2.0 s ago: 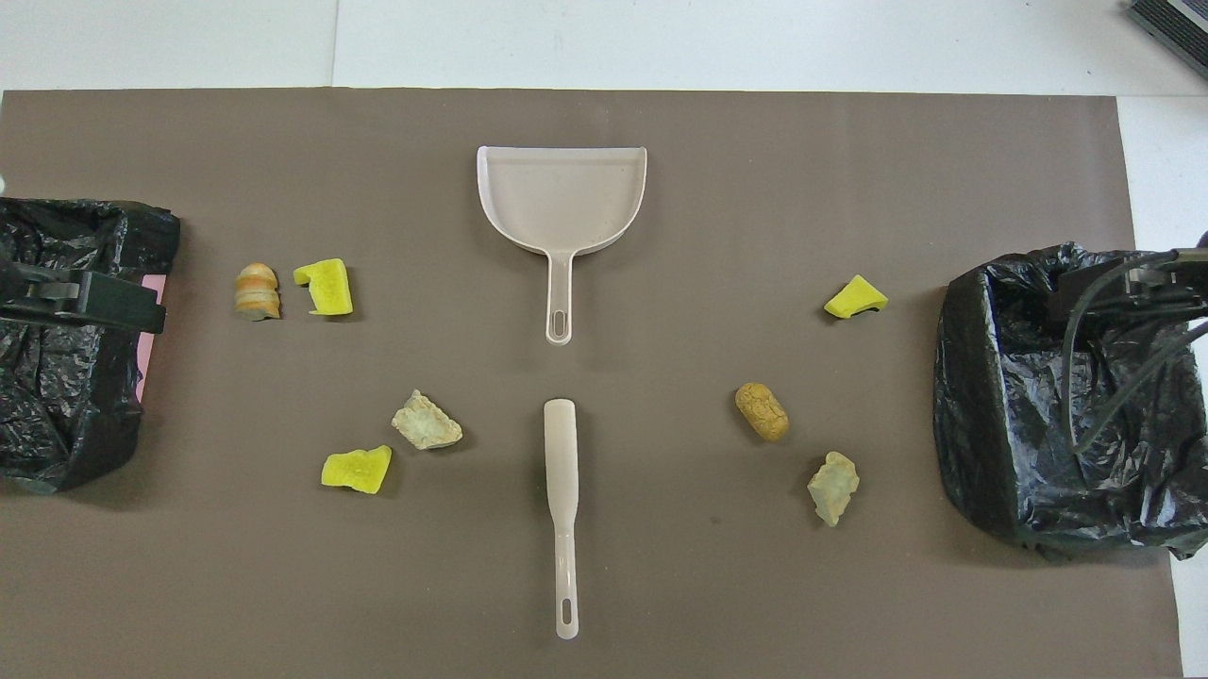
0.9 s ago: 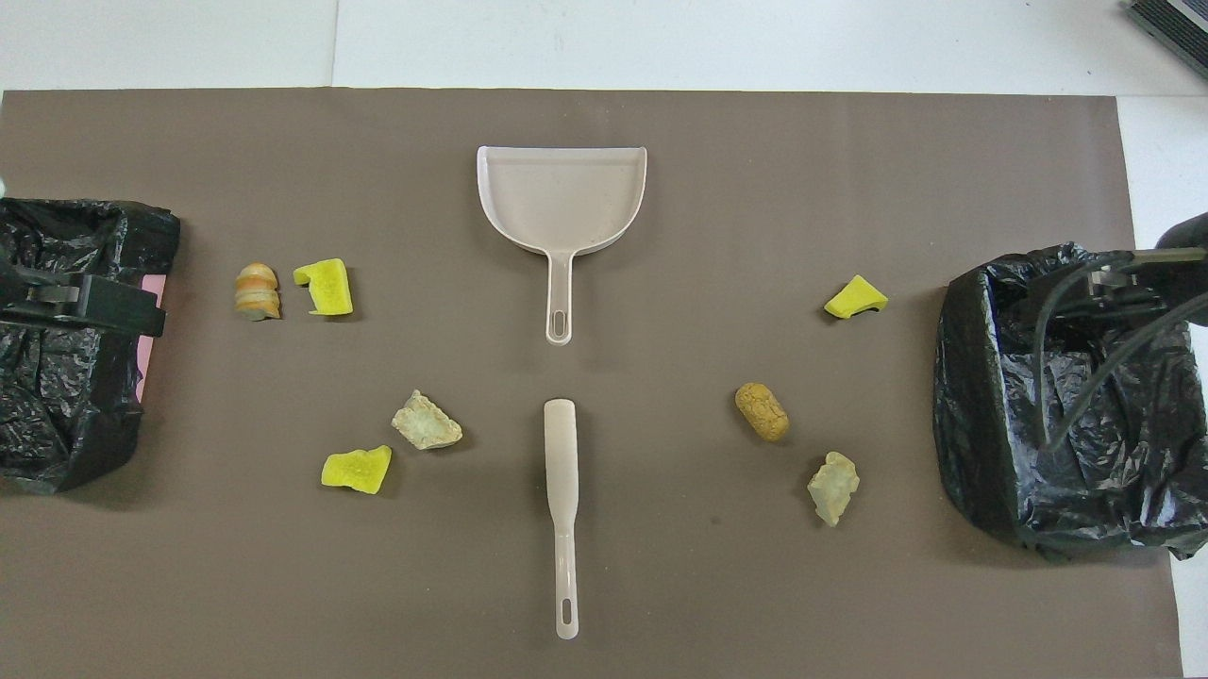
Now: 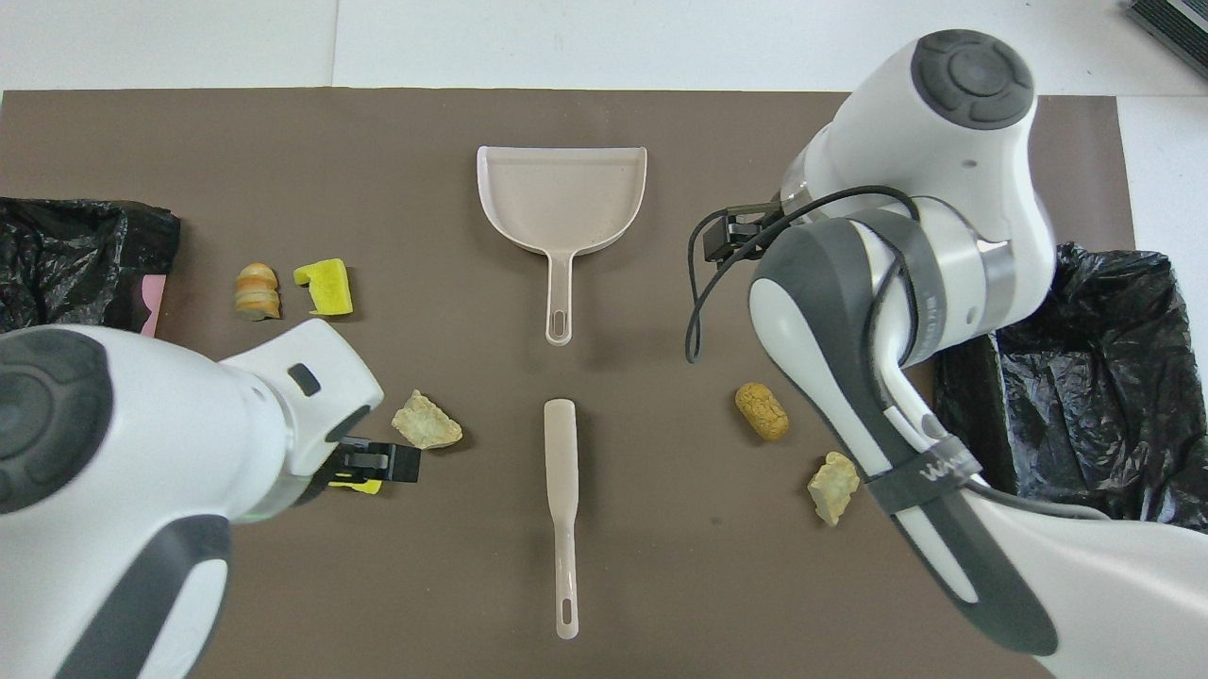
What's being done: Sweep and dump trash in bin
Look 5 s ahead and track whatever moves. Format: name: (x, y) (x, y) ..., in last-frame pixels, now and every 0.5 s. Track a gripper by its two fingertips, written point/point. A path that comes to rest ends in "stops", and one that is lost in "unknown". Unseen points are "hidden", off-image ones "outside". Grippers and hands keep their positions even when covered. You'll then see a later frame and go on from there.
beige dustpan: (561, 219) (561, 219) (561, 219) (561, 219) (564, 219) (566, 219) (583, 216) (601, 215) (639, 239) (664, 318) (652, 375)
beige hand brush: (562, 513) (562, 513) (562, 513) (562, 513) (562, 513) (552, 510) (467, 469) (317, 360) (218, 298) (198, 301) (223, 311)
robot's left gripper: (399, 465)/(301, 458) (518, 541)/(433, 532) (594, 568)/(519, 557) (598, 573)/(531, 562) (574, 578)/(540, 573) (558, 582)/(537, 579) (481, 541)/(459, 540) (319, 428)/(295, 426) (210, 364)/(187, 360) (182, 361)/(159, 357) (194, 370)/(173, 362)
robot's right gripper: (792, 256)/(714, 259) (689, 261)/(616, 253) (618, 279)/(550, 262) (601, 286)/(542, 271) (588, 282)/(557, 274) (590, 279)/(558, 274) (593, 278)/(570, 279) (633, 275)/(610, 282) (707, 289)/(687, 304) (751, 326)/(745, 349) (733, 367)/(731, 391)

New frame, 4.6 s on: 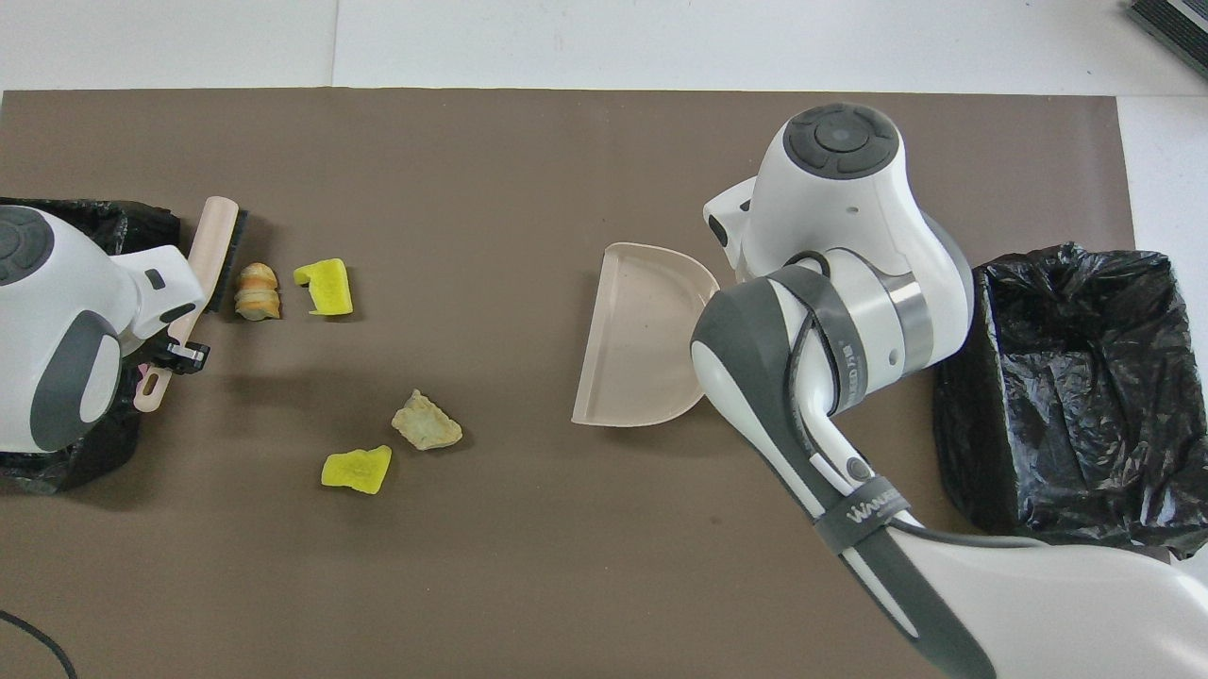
beige dustpan: (670, 339) (646, 388) (640, 409) (640, 428) (640, 428) (640, 428) (640, 428) (640, 428) (640, 428) (614, 445) (578, 459)
beige hand brush: (193, 302) (234, 314) (312, 346) (357, 375) (380, 386) (459, 422) (550, 470) (521, 475) (376, 483) (311, 530) (320, 525)
small striped croissant: (257, 290) (279, 302) (359, 336) (400, 360) (419, 367) (496, 399) (598, 451) (598, 453) (598, 453) (575, 470) (536, 480)
notched yellow sponge piece: (325, 287) (330, 287) (401, 321) (439, 343) (454, 351) (530, 381) (625, 405) (625, 405) (625, 405) (601, 422) (564, 435)
pale bread chunk: (427, 422) (427, 422) (427, 422) (427, 423) (428, 428) hidden hidden hidden (457, 456) stops
robot's left gripper: (177, 364)/(155, 359) (206, 373)/(187, 364) (285, 404)/(269, 393) (333, 436)/(315, 428) (351, 441)/(332, 434) (445, 483)/(426, 476) (540, 534)/(521, 528) (535, 536)/(514, 535) (390, 546)/(366, 548) (329, 593)/(305, 600) (351, 581)/(329, 590)
robot's right gripper: (754, 334)/(750, 359) (730, 377)/(728, 401) (723, 393)/(722, 417) (721, 401)/(724, 426) (721, 402)/(723, 426) (721, 402)/(723, 426) (721, 402)/(723, 427) (721, 403)/(724, 427) (721, 403)/(723, 427) (699, 415)/(702, 440) (659, 437)/(659, 462)

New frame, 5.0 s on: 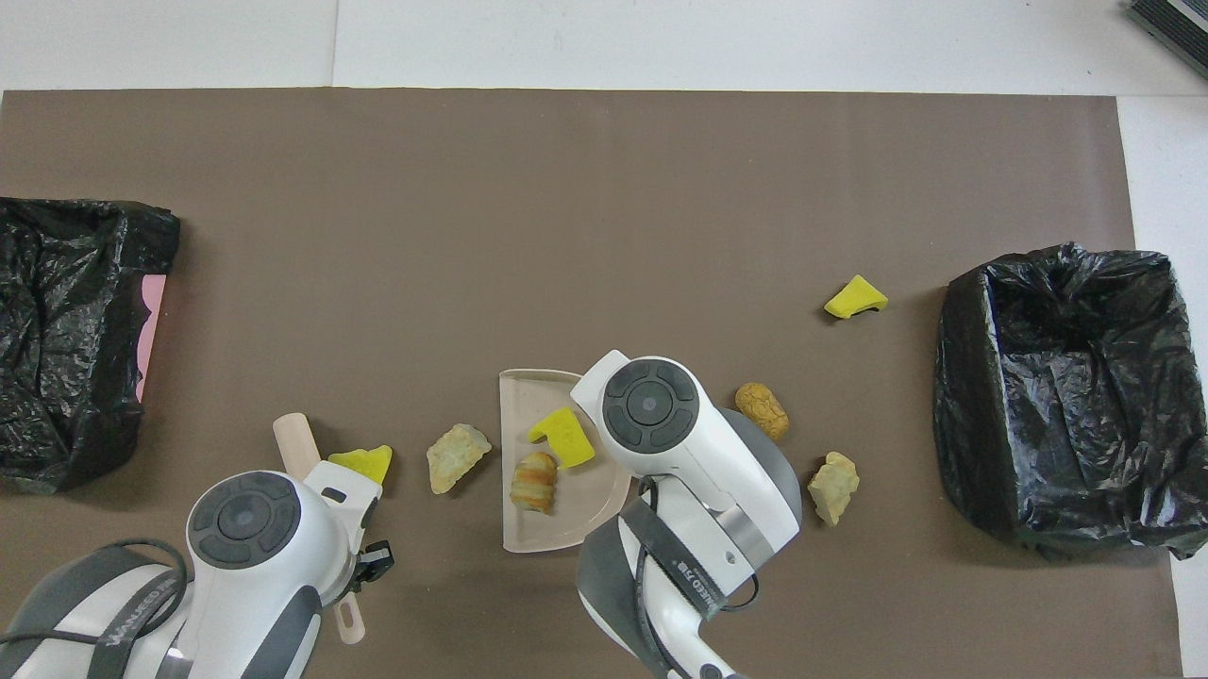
beige dustpan: (576, 460) (546, 458) (546, 455) (555, 433) (558, 412) (600, 383) (688, 355) (813, 338) (967, 335) (1109, 381) (1132, 411)
beige hand brush: (321, 524) (411, 496) (464, 498) (490, 475) (470, 454) (460, 448) (470, 478) (519, 559) (533, 593) stops
small striped croissant: (534, 481) (504, 483) (542, 479) (572, 458) (569, 438) (613, 407) (704, 380) (829, 365) (980, 361) (1129, 398) (1146, 414)
notched yellow sponge piece: (562, 436) (529, 437) (541, 430) (564, 409) (568, 388) (612, 355) (699, 326) (822, 308) (973, 304) (1115, 339) (1139, 365)
flat yellow sponge piece: (360, 466) (435, 461) (488, 466) (523, 443) (516, 419) (547, 396) (634, 374) (762, 357) (917, 355) (1054, 401) (1041, 428)
pale bread chunk: (457, 456) (474, 470) (517, 479) (551, 454) (547, 437) (588, 410) (678, 384) (805, 369) (961, 365) (1101, 408) (1083, 437)
robot's left gripper: (356, 579)/(334, 588) (434, 554)/(413, 558) (475, 562)/(453, 563) (504, 537)/(482, 539) (483, 509)/(461, 511) (480, 509)/(458, 511) (482, 537)/(460, 539) (538, 639)/(517, 642) (547, 665)/(526, 667) (568, 659)/(509, 662) (555, 542)/(478, 540)
robot's right gripper: (657, 438)/(657, 463) (626, 445)/(625, 469) (631, 444)/(630, 469) (646, 430)/(643, 454) (652, 411)/(649, 435) (686, 374)/(684, 399) (783, 340)/(785, 366) (905, 316)/(908, 342) (1072, 312)/(1077, 338) outside outside

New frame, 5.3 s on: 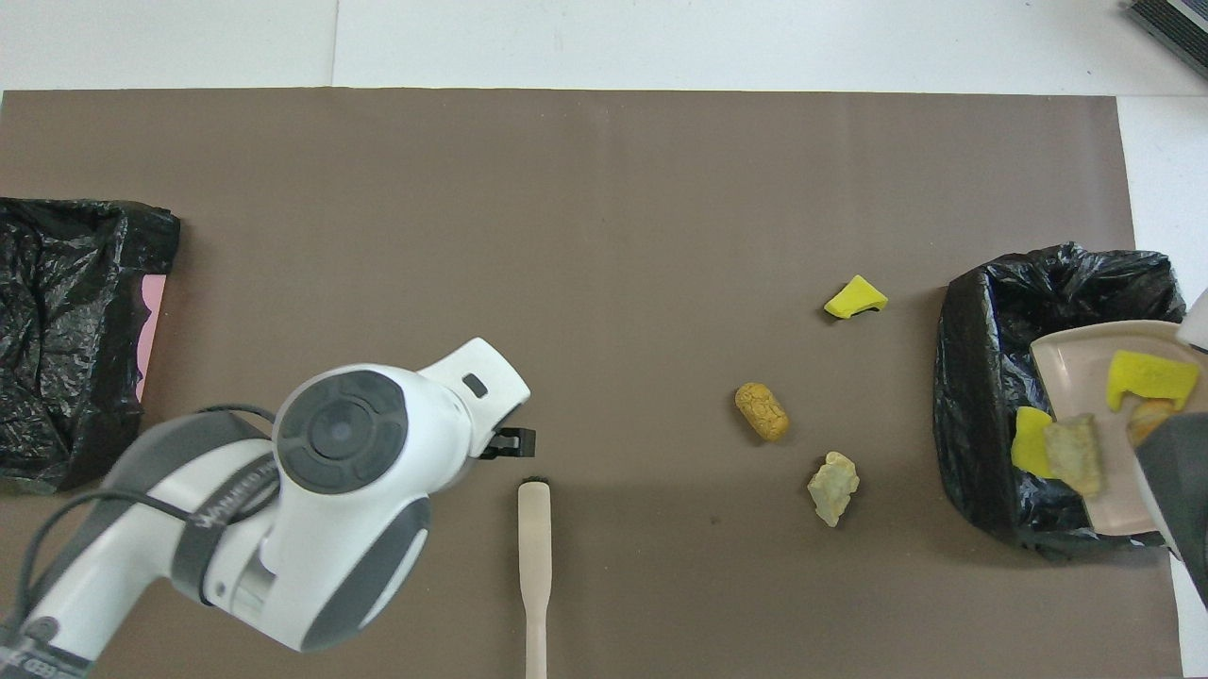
beige dustpan: (1144, 426) (1206, 437) (1187, 416) (1028, 380) (857, 343) (721, 304) (625, 276) (570, 275) stops
small striped croissant: (1155, 422) (1061, 445) (1061, 445) hidden hidden (1061, 445) stops
notched yellow sponge piece: (1151, 379) (1111, 395) (1093, 405) hidden hidden (1093, 405) stops
pale bread chunk: (1074, 453) (1029, 460) (1029, 460) hidden (1029, 460) stops
robot's left gripper: (503, 436)/(422, 433) (315, 345)/(219, 334) (167, 333)/(53, 314) (145, 321)/(31, 306) (142, 313)/(26, 297) (140, 315)/(25, 299) (135, 337)/(19, 322) (129, 339)/(14, 325) (122, 340)/(5, 326) (157, 321)/(43, 304) (333, 305)/(239, 281)
robot's right gripper: outside outside outside (1161, 363)/(1163, 394) (946, 368)/(939, 393) (788, 355)/(770, 373) (654, 354)/(629, 357) (569, 343)/(546, 342) (590, 342)/(520, 336) (600, 453)/(523, 453) (586, 560)/(510, 561)

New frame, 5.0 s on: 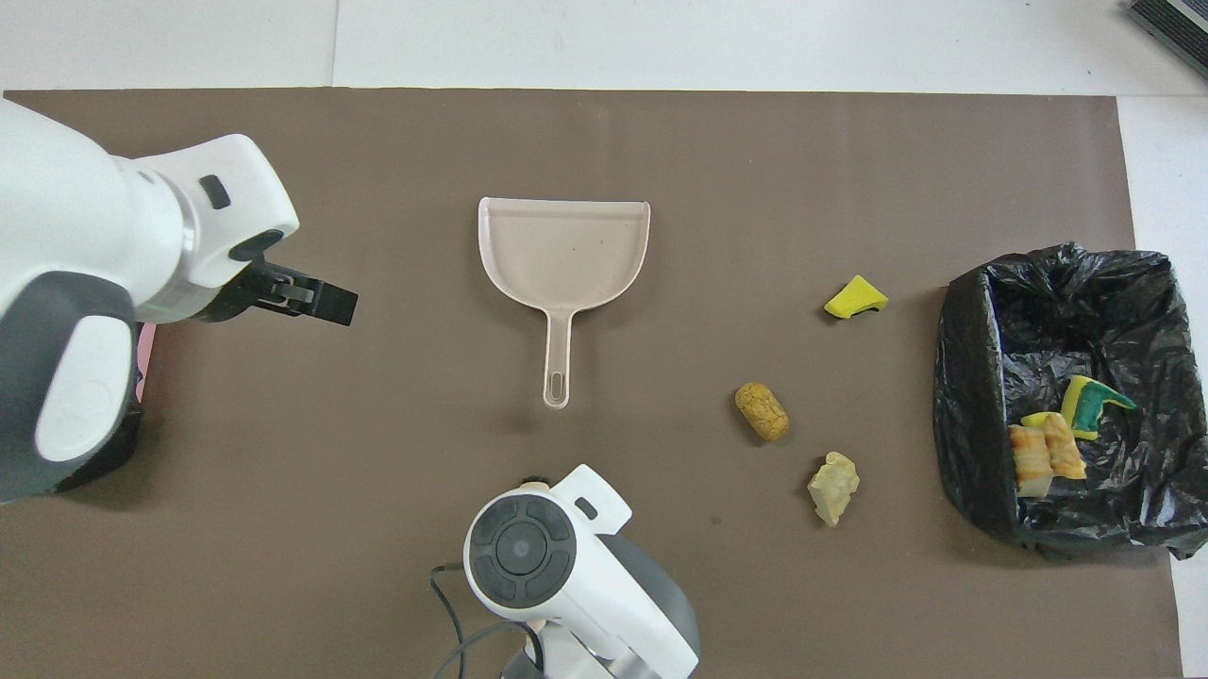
beige dustpan: (564, 272) (564, 272) (564, 272) (564, 272) (562, 269) (548, 262) (521, 276) (522, 314) (531, 336) (538, 357) (538, 375)
beige hand brush: (534, 594) (534, 594) (534, 594) (537, 592) (564, 578) (650, 541) (762, 522) (832, 534) (810, 523) (770, 502) (688, 455)
golden brown nugget: (761, 409) (761, 409) (761, 409) (761, 409) (761, 409) (761, 409) (761, 409) (761, 409) (755, 403) (737, 387) (682, 336)
pale lumpy food scrap: (832, 487) (832, 487) (832, 487) (832, 487) (832, 487) (832, 487) hidden (832, 487) (800, 466) (756, 439) (674, 394)
robot's left gripper: (342, 306)/(249, 282) (482, 323)/(401, 304) (560, 331)/(487, 320) (589, 341)/(520, 335) (568, 351)/(538, 348) (546, 342)/(522, 338) (455, 345)/(435, 328) (418, 354)/(410, 330) (435, 361)/(433, 337) (434, 370)/(432, 346) (436, 388)/(436, 364)
robot's right gripper: (588, 564)/(512, 567) (582, 627)/(519, 628) (565, 638)/(519, 638) (556, 644)/(535, 644) (563, 629)/(543, 628) (650, 589)/(628, 583) (760, 565)/(739, 555) (833, 595)/(812, 584) (840, 591)/(820, 582) (761, 539)/(742, 531) (692, 490)/(674, 485)

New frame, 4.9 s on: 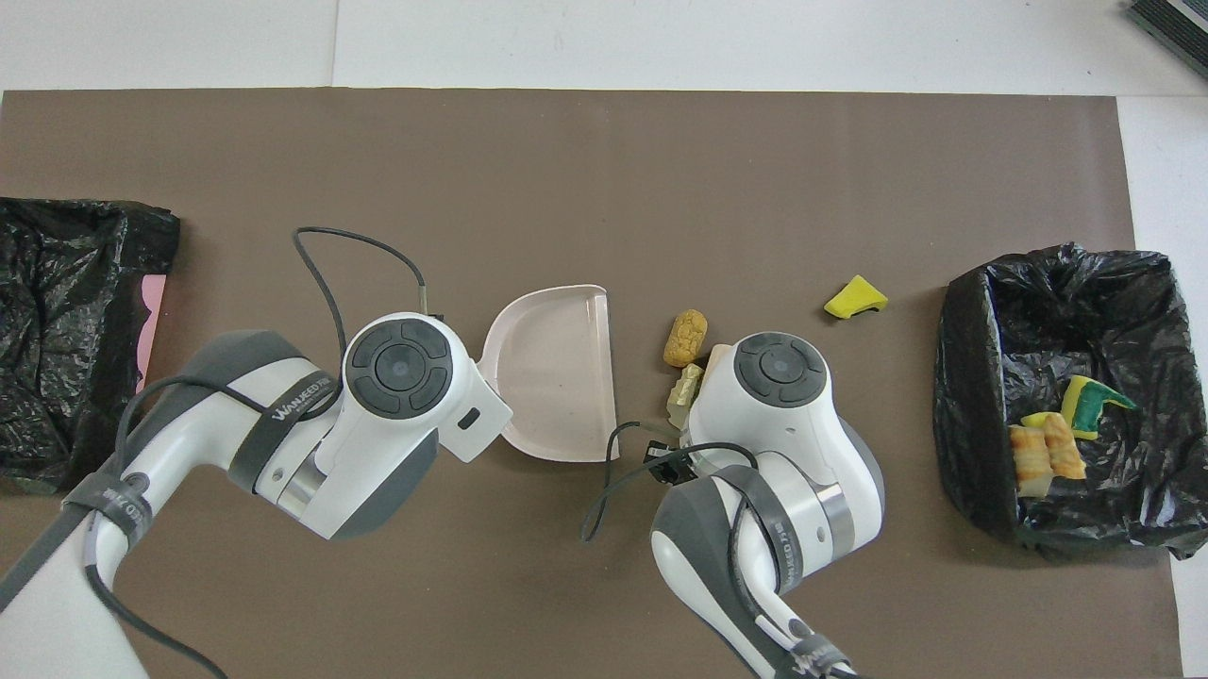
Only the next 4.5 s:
beige dustpan: (538, 375) (536, 375) (535, 363) (536, 357) (538, 355) (537, 353) (533, 346) (530, 348) (527, 351) (501, 351)
beige hand brush: (697, 455) (615, 455) (657, 419) (790, 381) (908, 355) (890, 362) (773, 360) (683, 379) (627, 404) (697, 391)
triangular yellow sponge piece: (855, 296) (855, 296) (855, 296) (855, 296) (853, 296) (828, 295) (710, 289) (611, 304) (534, 333) (513, 334)
golden brown nugget: (685, 338) (653, 321) (653, 321) (653, 321) (653, 321) (653, 321) (653, 321) (613, 338) (546, 370) (520, 373)
pale lumpy food scrap: (685, 394) (578, 393) (577, 380) (575, 374) (570, 372) (570, 369) (566, 357) (543, 367) (509, 385) (482, 385)
robot's left gripper: (436, 388)/(436, 364) (436, 389)/(434, 365) (436, 388)/(433, 365) (435, 387)/(431, 363) (435, 386)/(431, 363) (435, 386)/(430, 363) (432, 385)/(425, 362) (429, 391)/(421, 369) (426, 394)/(419, 372) (404, 386)/(400, 363)
robot's right gripper: (699, 493)/(680, 486) (627, 493)/(608, 493) (646, 469)/(626, 468) (793, 417)/(772, 415) (942, 385)/(921, 386) (906, 392)/(886, 394) (798, 388)/(780, 394) (689, 414)/(672, 421) (634, 441)/(617, 449) (726, 425)/(706, 431)

